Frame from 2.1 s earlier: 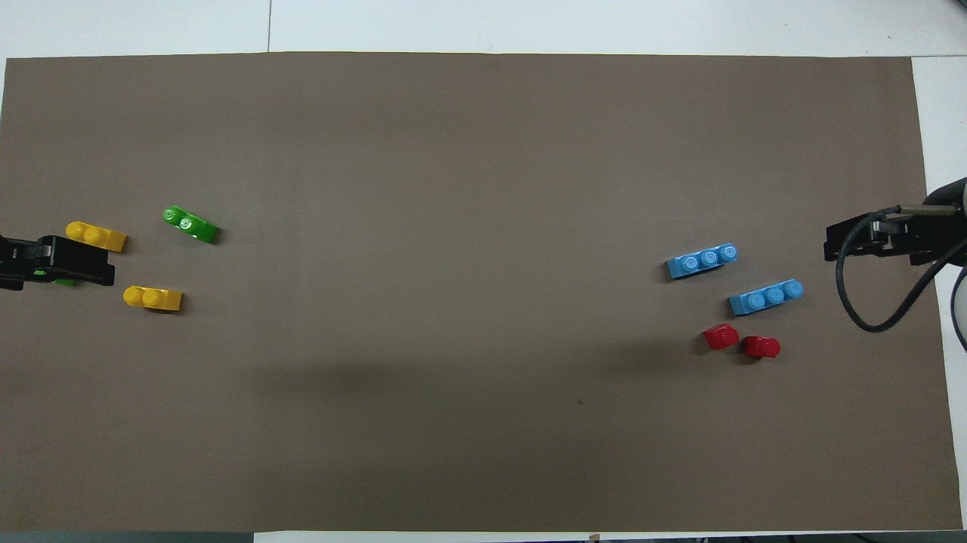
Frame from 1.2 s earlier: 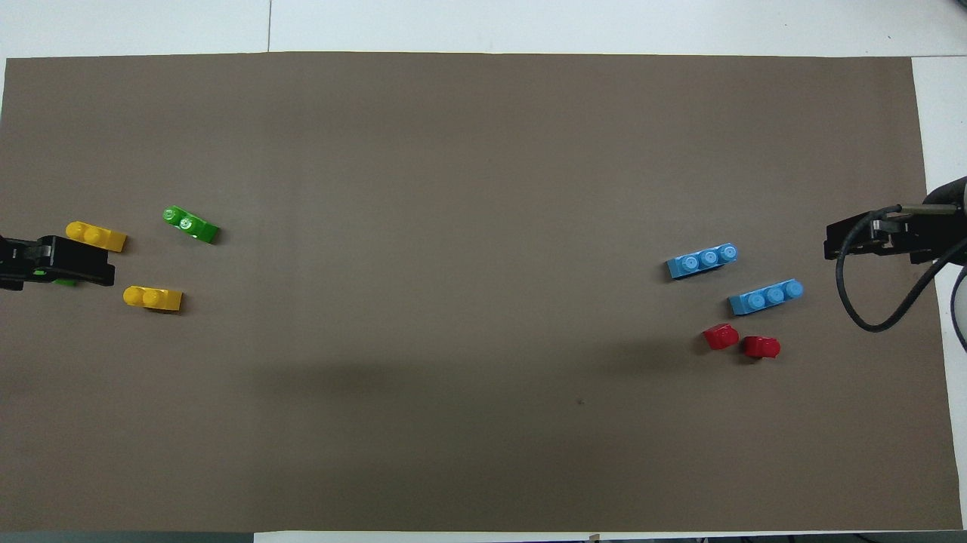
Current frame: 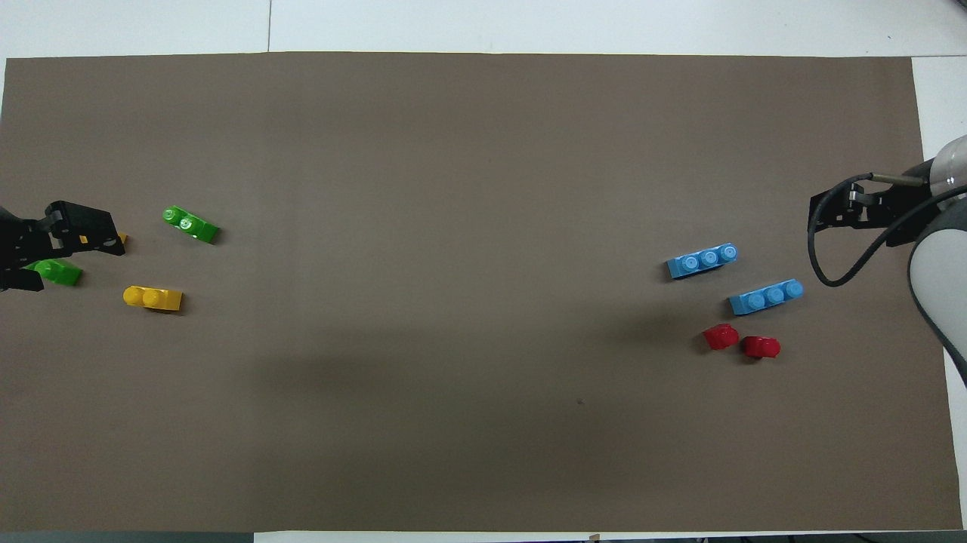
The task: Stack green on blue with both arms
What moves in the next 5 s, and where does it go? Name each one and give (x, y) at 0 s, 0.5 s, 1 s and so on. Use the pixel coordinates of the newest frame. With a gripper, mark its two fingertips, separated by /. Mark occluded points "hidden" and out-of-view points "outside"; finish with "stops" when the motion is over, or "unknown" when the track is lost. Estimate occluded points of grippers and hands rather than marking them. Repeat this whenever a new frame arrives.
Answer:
robot's left gripper: (112, 246)/(35, 279) (124, 219)/(66, 265) (152, 200)/(109, 249) (152, 186)/(121, 239) (162, 179)/(138, 231) (172, 176)/(149, 226) (180, 180)/(158, 228) (186, 186)/(164, 233) (193, 193)/(170, 239) (192, 202)/(177, 232) (190, 209)/(182, 225)
robot's right gripper: (887, 237)/(814, 224) (857, 242)/(791, 217) (802, 253)/(763, 200) (778, 254)/(757, 197) (759, 256)/(741, 202) (744, 258)/(727, 205) (732, 264)/(714, 213) (730, 273)/(710, 223) (724, 273)/(707, 228) (719, 266)/(709, 241) (715, 260)/(708, 241)

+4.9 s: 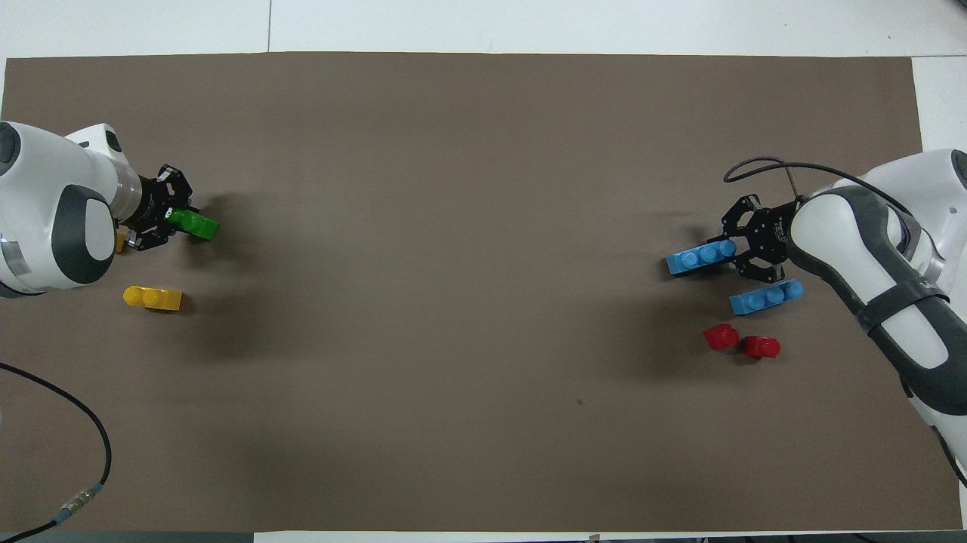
green brick: (192, 223) (198, 219) (182, 211) (226, 219) (302, 236) (357, 259) (390, 269) (420, 286) (439, 295) (442, 297) (448, 300)
long blue brick: (701, 258) (669, 247) (583, 255) (521, 249) (495, 260) (487, 264) (475, 281) (476, 291) (475, 299) stops
robot's left gripper: (190, 209)/(181, 225) (196, 203)/(187, 220) (180, 197)/(171, 216) (222, 206)/(215, 228) (302, 225)/(299, 249) (354, 248)/(353, 271) (382, 256)/(382, 279) (407, 272)/(407, 294) (431, 282)/(430, 304) (430, 285)/(429, 306) (440, 285)/(439, 305)
robot's right gripper: (716, 260)/(709, 242) (682, 254)/(677, 235) (599, 264)/(595, 244) (539, 259)/(538, 238) (512, 272)/(510, 251) (508, 272)/(507, 251) (491, 291)/(492, 271) (490, 299)/(491, 279) (484, 311)/(485, 291) stops

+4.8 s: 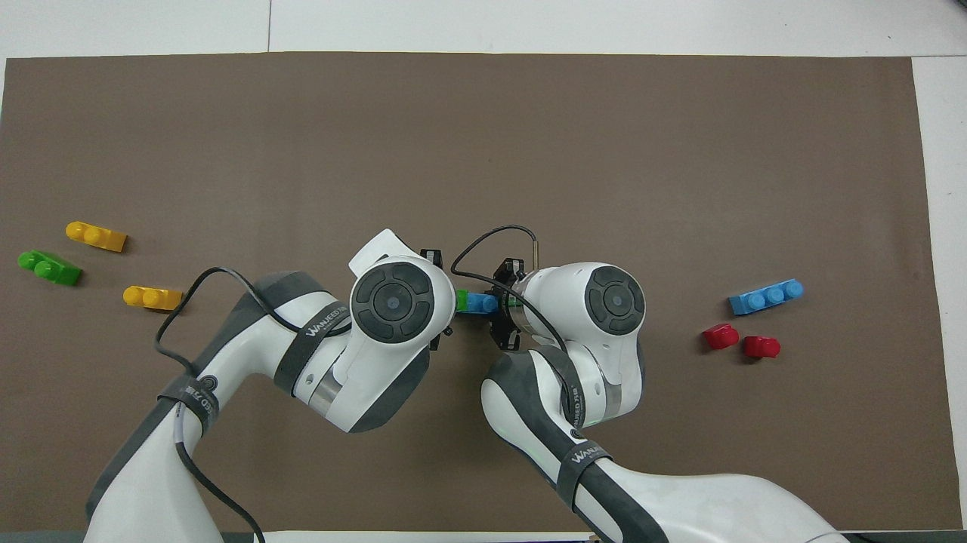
green brick: (444, 299) (452, 301) (458, 302) (461, 303) stops
robot's left gripper: (436, 286)/(435, 306) (440, 285)/(439, 305) (449, 289)/(448, 309) (449, 289)/(448, 309) (449, 290)/(448, 309) (430, 262)/(426, 312) (387, 234)/(377, 290) (344, 219)/(322, 273) (283, 210)/(241, 255) (234, 212)/(175, 243) (188, 214)/(117, 230)
robot's right gripper: (487, 313)/(488, 294) (487, 313)/(489, 294) (487, 313)/(489, 294) (487, 313)/(488, 294) (487, 314)/(488, 294) (488, 313)/(489, 294) (488, 313)/(489, 294) (489, 312)/(490, 293) (494, 316)/(497, 282) (513, 316)/(517, 264) (577, 297)/(571, 245)

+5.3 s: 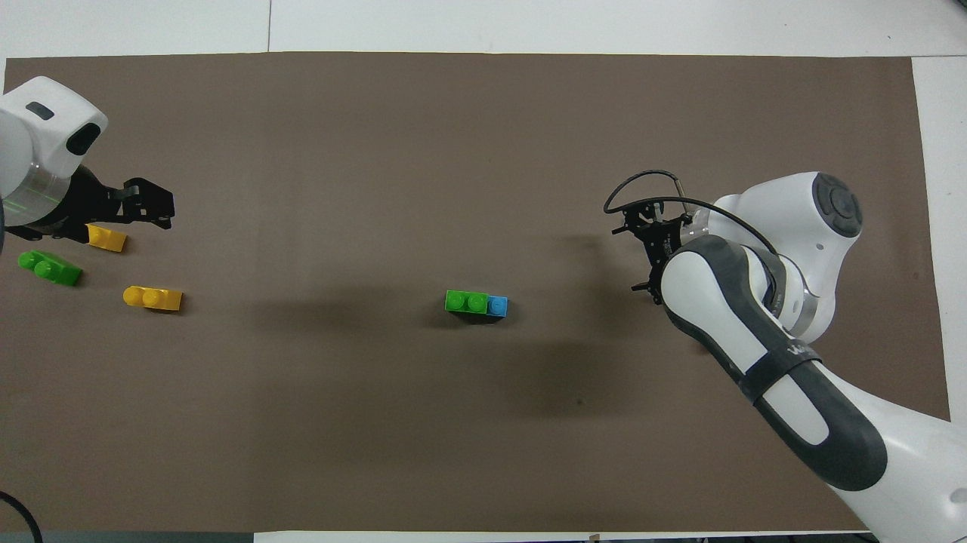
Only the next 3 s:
robot's left gripper: (162, 219)/(86, 232) (135, 252)/(51, 258) (133, 257)/(53, 267) (124, 252)/(42, 262) (123, 255)/(40, 260) stops
robot's right gripper: (633, 284)/(615, 233) (696, 276)/(662, 231) (782, 259)/(727, 229) (886, 272)/(817, 251) (931, 259)/(851, 249) (944, 246)/(862, 238) (945, 246)/(862, 238)

